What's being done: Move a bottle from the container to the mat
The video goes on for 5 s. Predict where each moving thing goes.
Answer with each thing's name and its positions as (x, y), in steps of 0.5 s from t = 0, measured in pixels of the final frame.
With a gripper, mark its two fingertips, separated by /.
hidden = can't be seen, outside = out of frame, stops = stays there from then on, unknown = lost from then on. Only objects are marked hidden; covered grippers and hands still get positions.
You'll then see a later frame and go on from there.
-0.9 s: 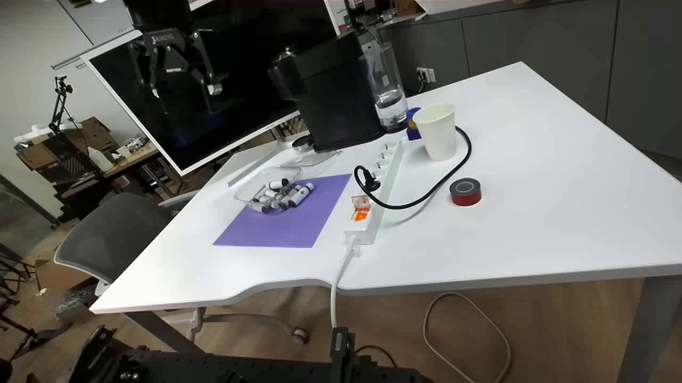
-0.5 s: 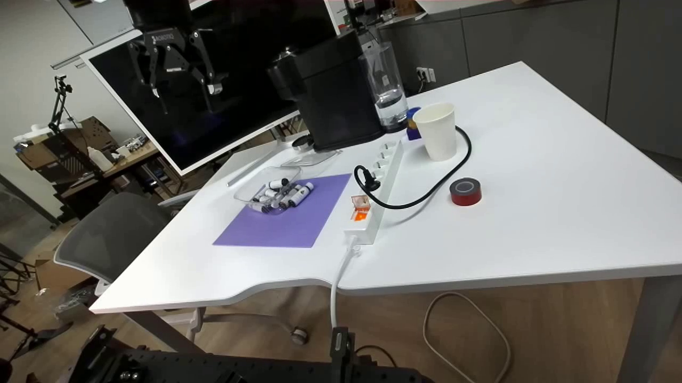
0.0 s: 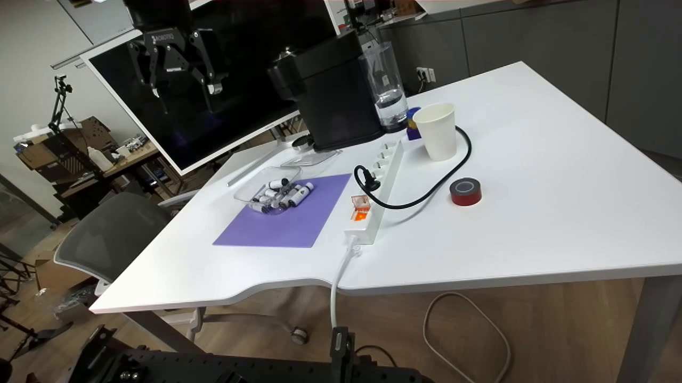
black two-finger gripper: (166, 114)/(211, 113) (166, 114)/(211, 113) (174, 114)/(218, 110) (206, 116)/(247, 103) (238, 133)/(276, 110) (254, 163)/(286, 142) (261, 180)/(290, 159) (259, 185)/(288, 163) (258, 187)/(286, 166) (261, 190)/(289, 168) (266, 193)/(294, 172)

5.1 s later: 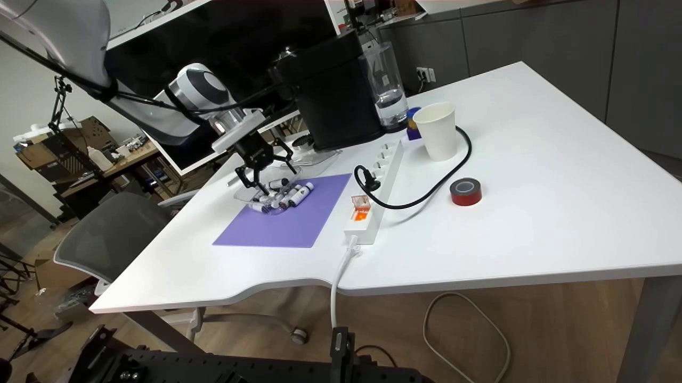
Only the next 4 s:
small white bottle with dark cap: (278, 184) (278, 184) (273, 181) (268, 177) (264, 165) (281, 154) (305, 167) (317, 197) (323, 203)
black two-finger gripper: (267, 195)/(295, 173) (270, 198)/(294, 177) (269, 192)/(287, 177) (267, 187)/(279, 176) (264, 174)/(273, 167) (280, 165)/(291, 157) (300, 176)/(313, 168) (307, 199)/(323, 191) (294, 204)/(321, 187)

